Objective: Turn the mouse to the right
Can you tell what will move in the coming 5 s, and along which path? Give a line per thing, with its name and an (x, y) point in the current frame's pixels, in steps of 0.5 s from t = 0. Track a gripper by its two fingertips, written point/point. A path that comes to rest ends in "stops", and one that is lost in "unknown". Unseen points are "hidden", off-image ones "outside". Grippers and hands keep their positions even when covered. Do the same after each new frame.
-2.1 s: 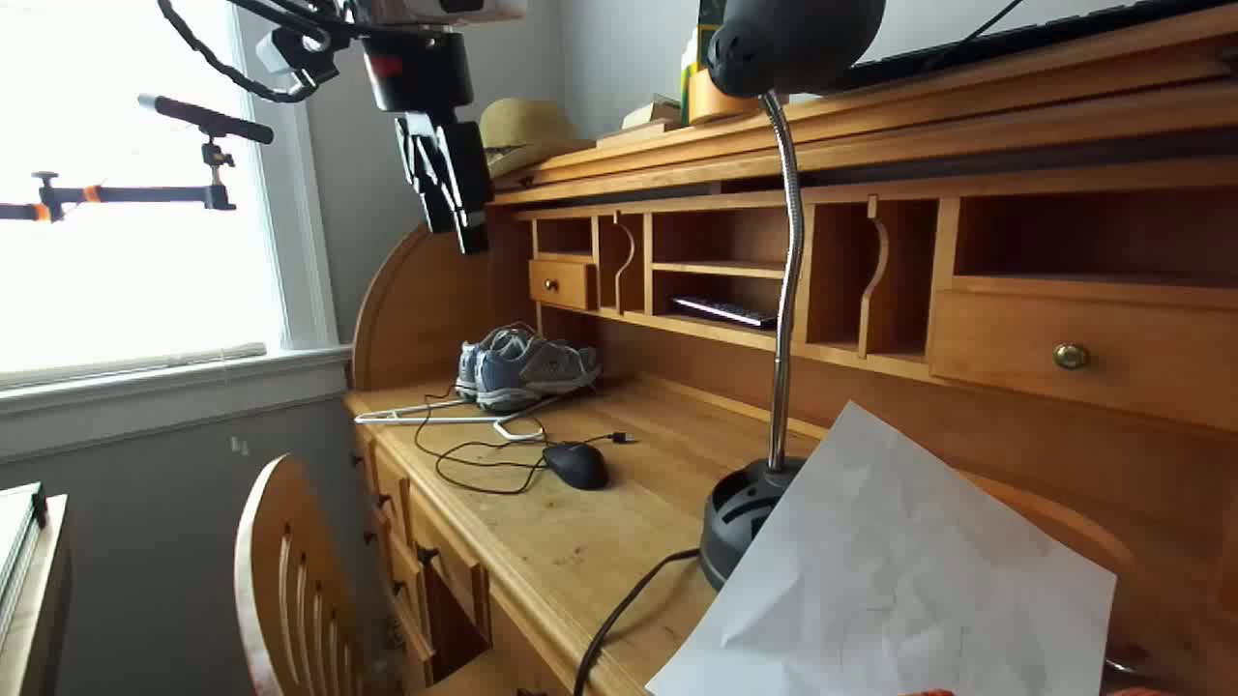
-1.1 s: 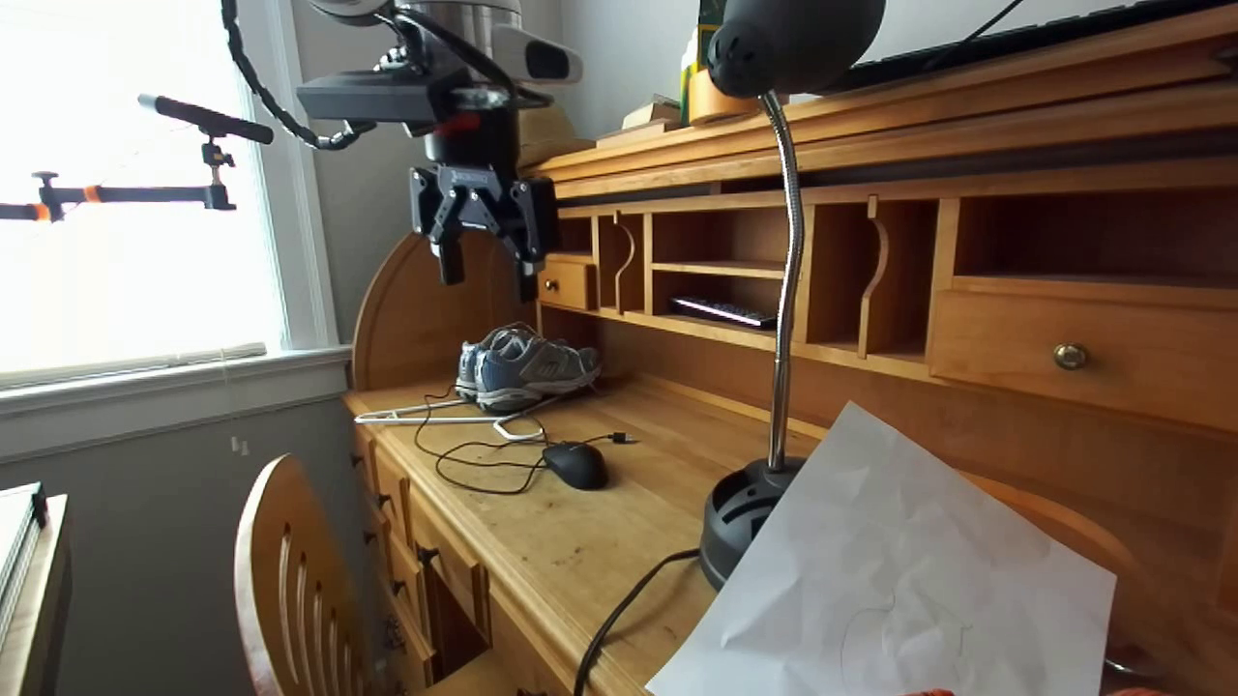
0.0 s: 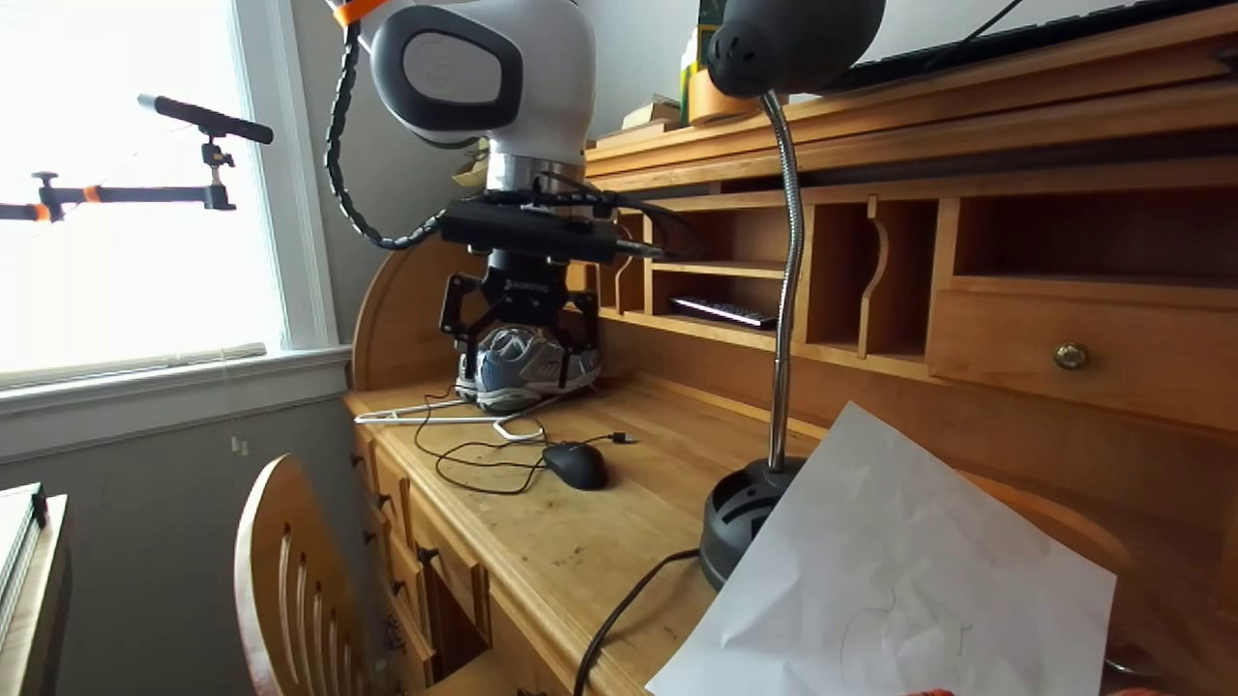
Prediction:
black wired mouse: (575, 464) (575, 464) (575, 464) (575, 464) (575, 464) (575, 464) (575, 464) (572, 465) (588, 458) (614, 447) (623, 447)
gripper: (559, 387)/(474, 378) (572, 398)/(488, 395) (596, 417)/(524, 424) (621, 423)/(561, 443) (607, 415)/(549, 436) (600, 433)/(540, 452) (593, 445)/(535, 464) (589, 449)/(539, 469) (586, 452)/(548, 469) (635, 434)/(589, 448) (659, 429)/(609, 437)

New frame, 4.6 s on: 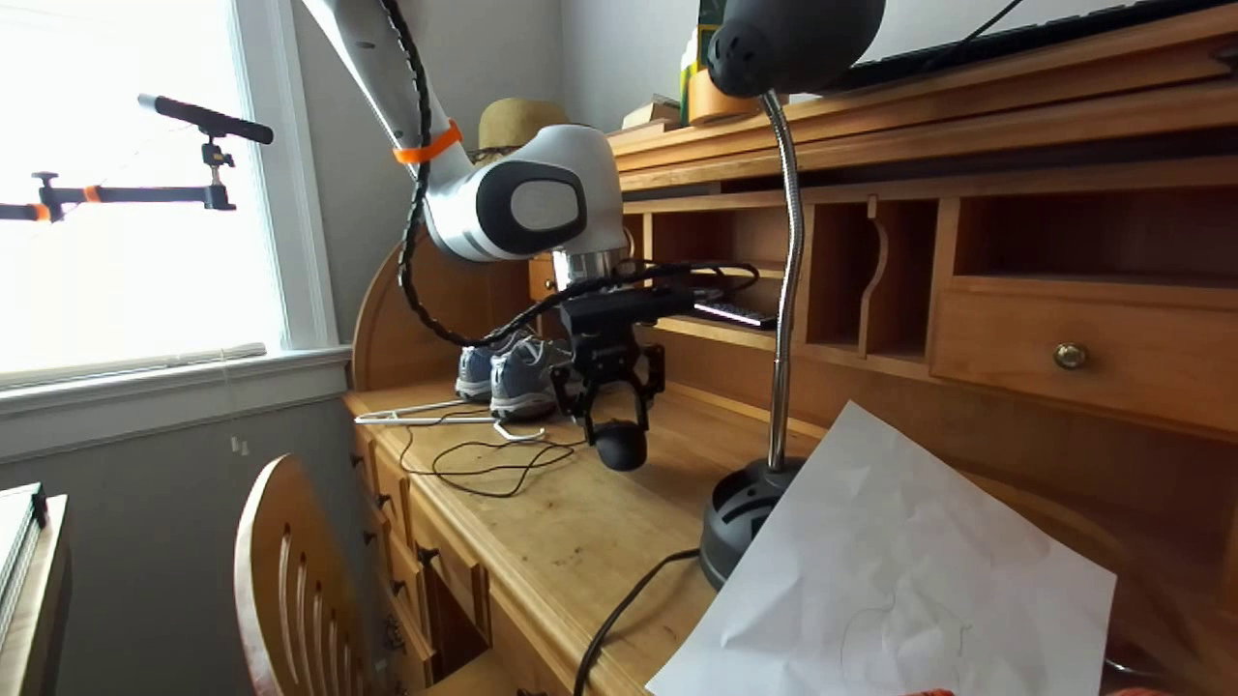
black wired mouse: (619, 445) (625, 448) (626, 456) (616, 472) (611, 479) (618, 482) (629, 484) (652, 477) (675, 470) (685, 468) (686, 468)
gripper: (643, 431)/(596, 444) (662, 430)/(612, 437) (656, 452)/(610, 449) (643, 472)/(606, 457) (635, 482)/(600, 464) (637, 484)/(601, 467) (662, 488)/(622, 473) (692, 481)/(649, 468) (712, 474)/(669, 461) (721, 471)/(664, 458) (734, 440)/(672, 446)

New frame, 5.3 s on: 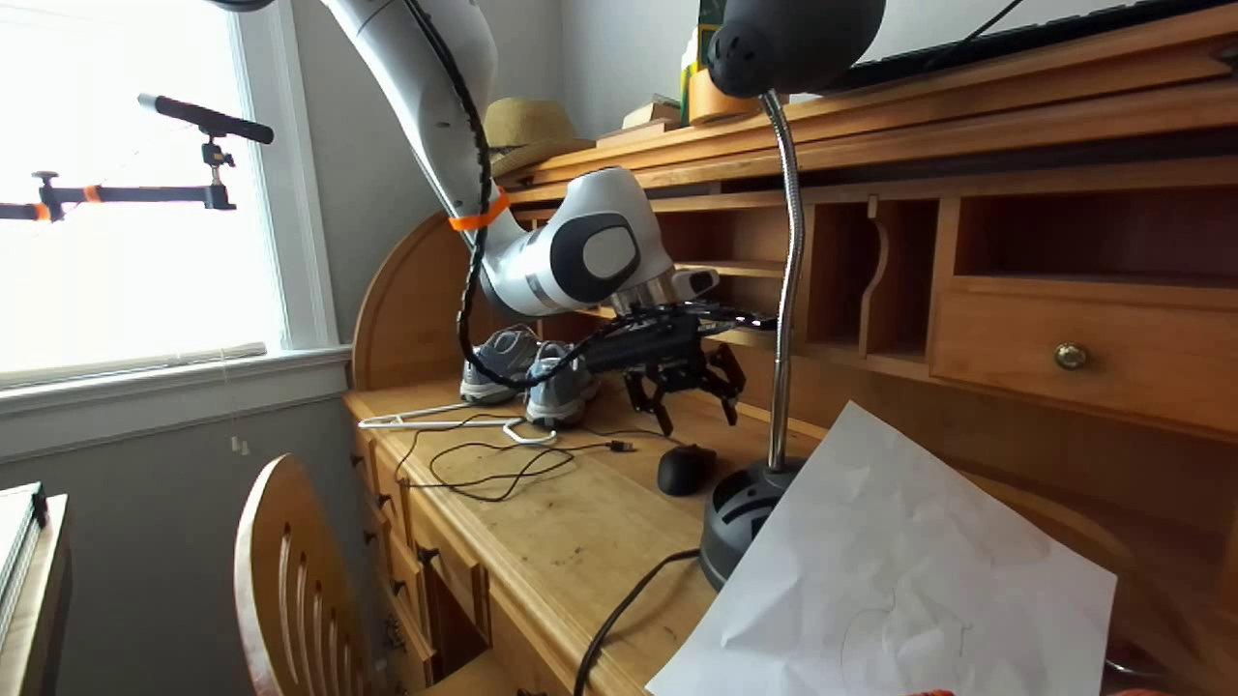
gripper: (733, 424)/(673, 435) (713, 399)/(655, 409) (685, 410)/(658, 414) (671, 431)/(671, 431) (682, 435)/(681, 435) (681, 433)/(680, 433) (684, 433)/(683, 434) (680, 436)/(680, 436) stops

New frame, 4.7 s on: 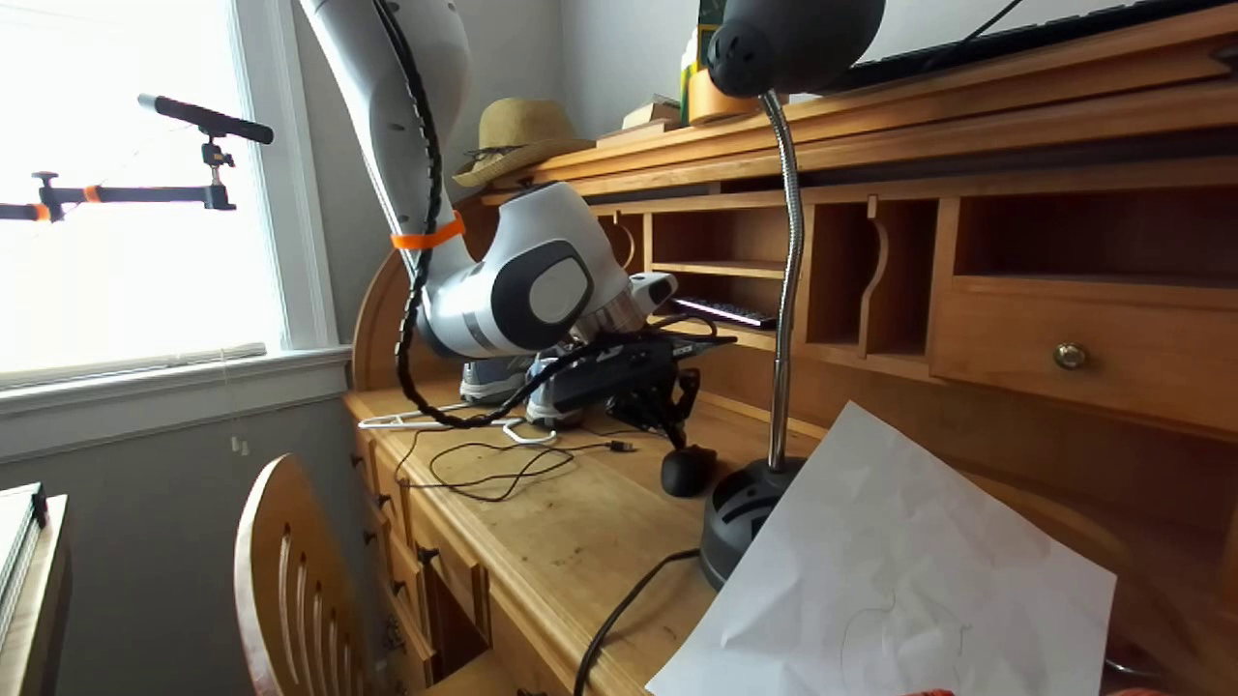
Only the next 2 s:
gripper: (682, 444)/(681, 444) (683, 440)/(683, 440) (687, 422)/(678, 426) (646, 373)/(604, 378) (593, 357)/(548, 346)

